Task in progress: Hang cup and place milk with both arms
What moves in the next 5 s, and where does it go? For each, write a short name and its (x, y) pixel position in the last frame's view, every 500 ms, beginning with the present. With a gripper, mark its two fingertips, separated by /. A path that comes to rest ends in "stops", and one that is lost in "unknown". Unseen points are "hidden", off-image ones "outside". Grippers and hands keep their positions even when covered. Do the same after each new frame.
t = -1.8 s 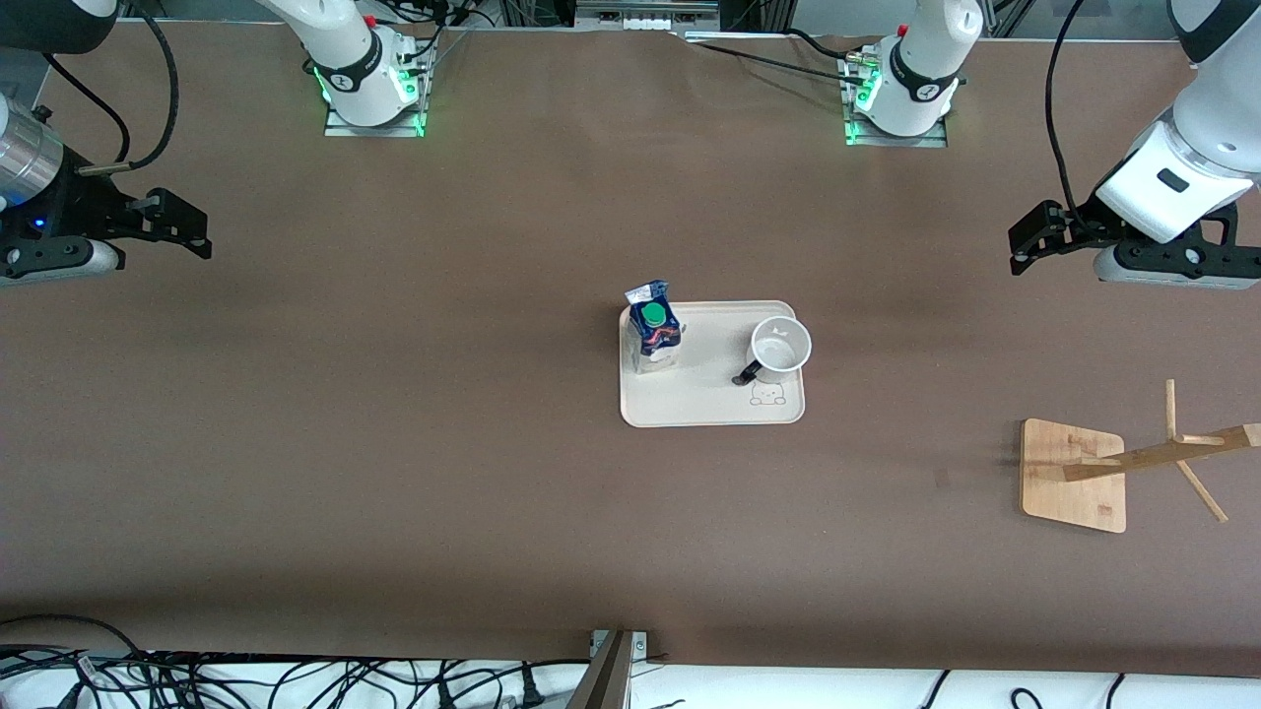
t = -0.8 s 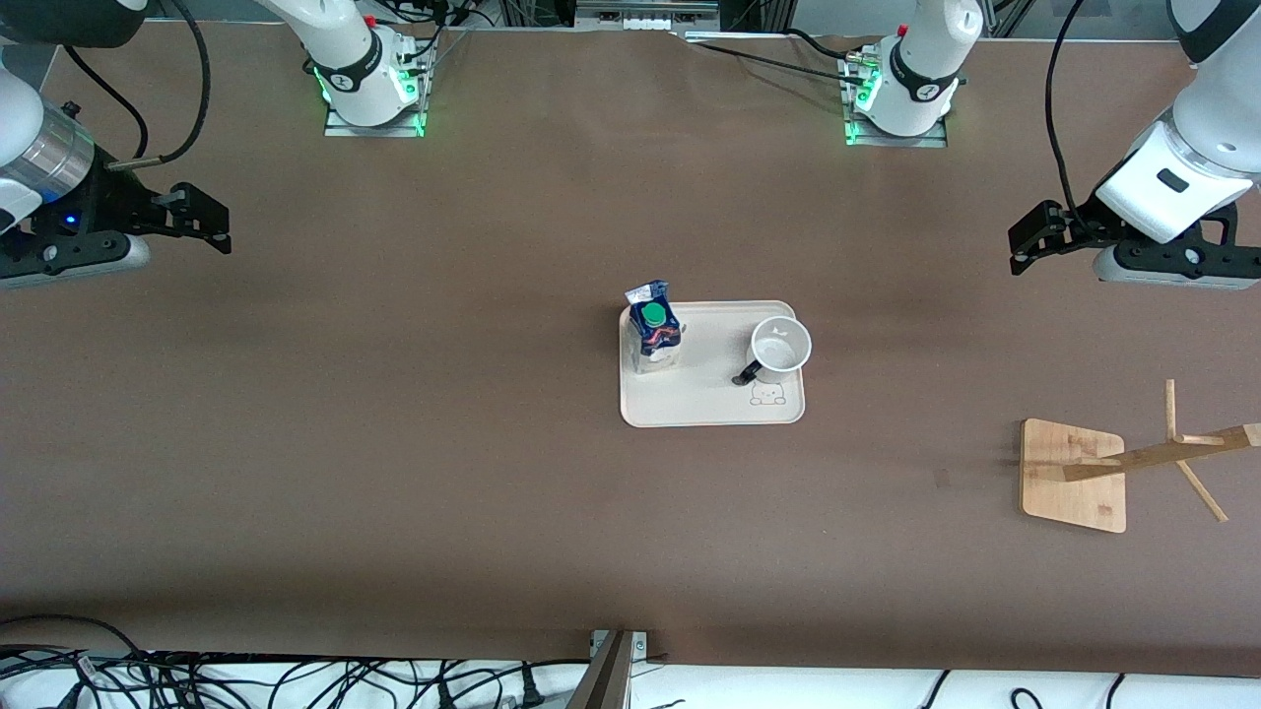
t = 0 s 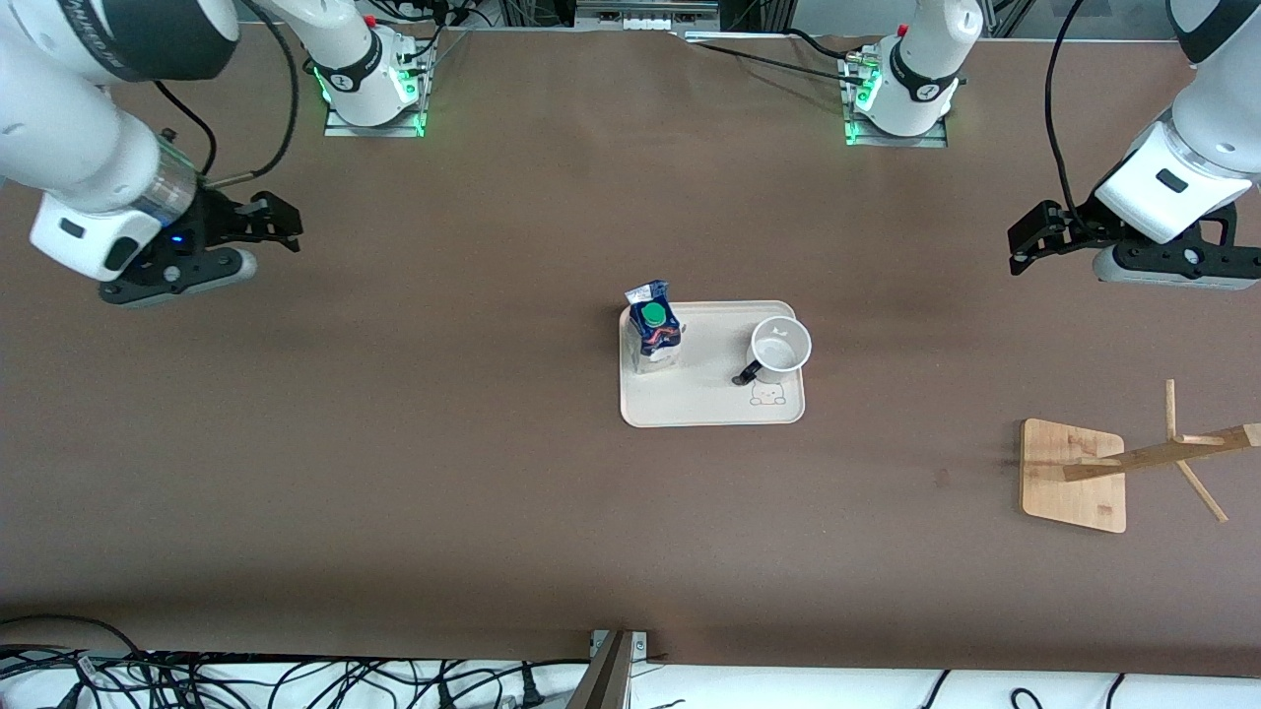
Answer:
blue and white milk carton: (654, 327) (654, 327) (654, 327) (654, 327) (653, 329) (643, 336) (570, 355) (442, 376) (357, 385) (348, 383) (346, 381)
robot's left gripper: (1015, 269)/(1095, 275) (1015, 269)/(1094, 275) (1014, 269)/(1094, 275) (1014, 269)/(1093, 276) (1014, 269)/(1093, 276) (1013, 267)/(1092, 273) (1009, 264)/(1088, 270) (966, 275)/(1040, 286) (809, 276)/(864, 312) (747, 325)/(784, 369) (750, 328)/(778, 370)
robot's right gripper: (221, 265)/(295, 246) (375, 276)/(442, 249) (574, 291)/(635, 266) (617, 310)/(672, 289) (623, 313)/(677, 294) (637, 317)/(656, 311) (581, 330)/(603, 324) (394, 372)/(417, 363) (304, 383)/(326, 376) (298, 381)/(322, 377) (315, 371)/(338, 369)

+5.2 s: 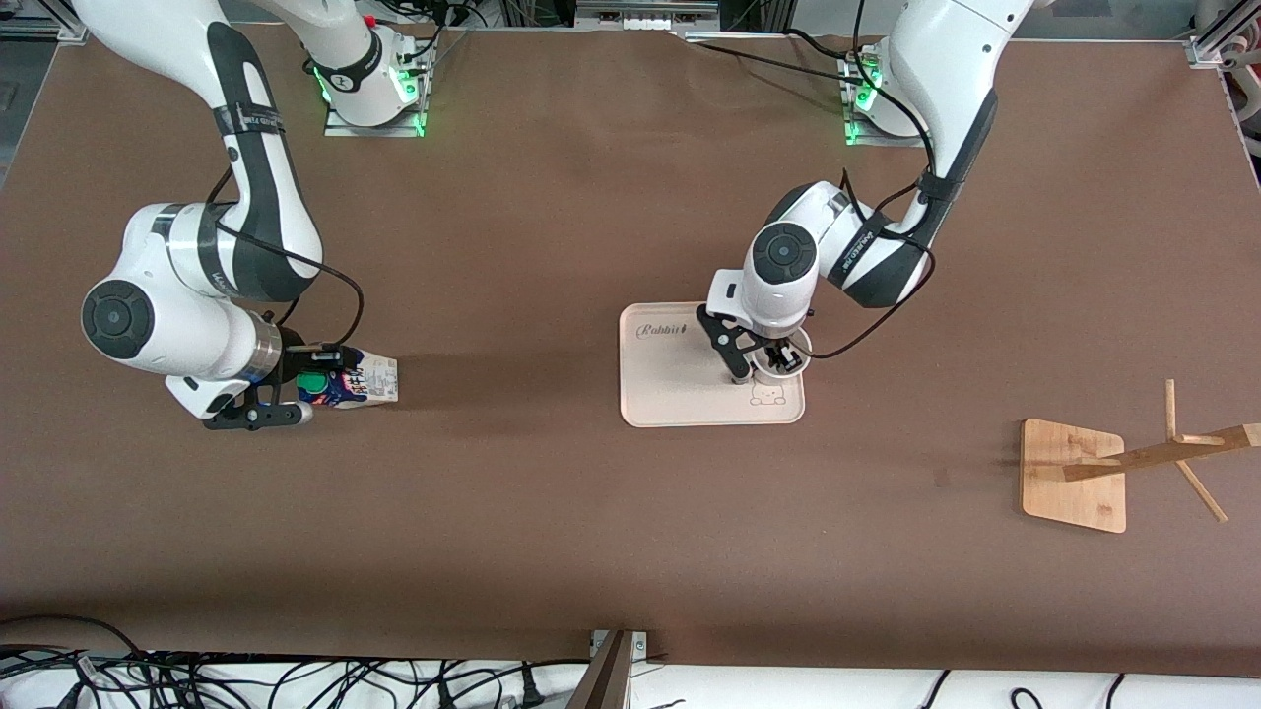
white smiley mug: (778, 354) (780, 372) (791, 372) (893, 377) (1055, 420) (1094, 439) (1132, 457) (1163, 470) (1158, 453) (1153, 437) (1153, 439)
robot's left gripper: (753, 332)/(773, 363) (763, 346)/(765, 349) (769, 347)/(772, 350) (856, 346)/(860, 348) (1030, 395)/(1035, 396) (1114, 402)/(1118, 402) (1139, 396)/(1143, 396) (1124, 381)/(1153, 378) (1075, 351)/(1147, 353) (1041, 330)/(1122, 339) (1050, 279)/(1132, 284)
robot's right gripper: (314, 370)/(344, 368) (303, 368)/(351, 366) (292, 373)/(349, 370) (252, 388)/(315, 384) (167, 319)/(244, 311) (147, 297)/(227, 288) (134, 288)/(217, 278) (131, 268)/(210, 258) (127, 271)/(206, 258) (122, 278)/(204, 264) (120, 279)/(202, 265)

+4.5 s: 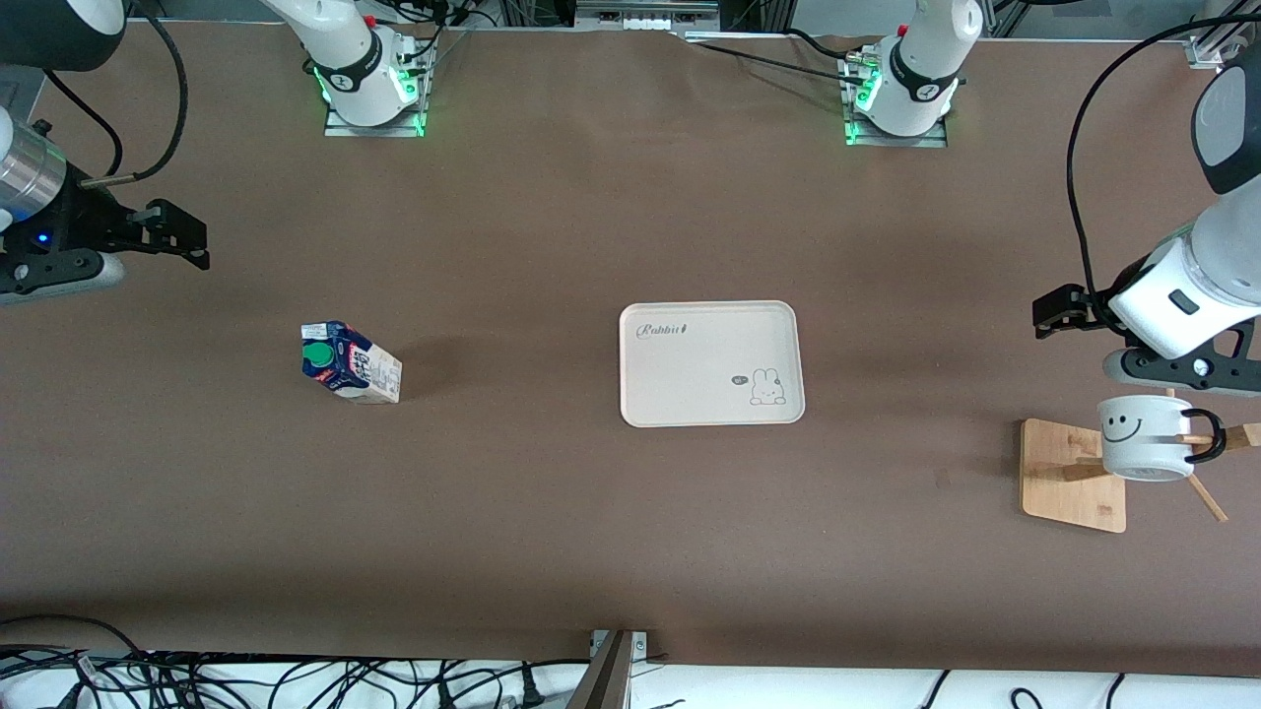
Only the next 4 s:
robot's left gripper: (1040, 331)/(1122, 340) (1050, 283)/(1132, 288) (1036, 267)/(1116, 272) stops

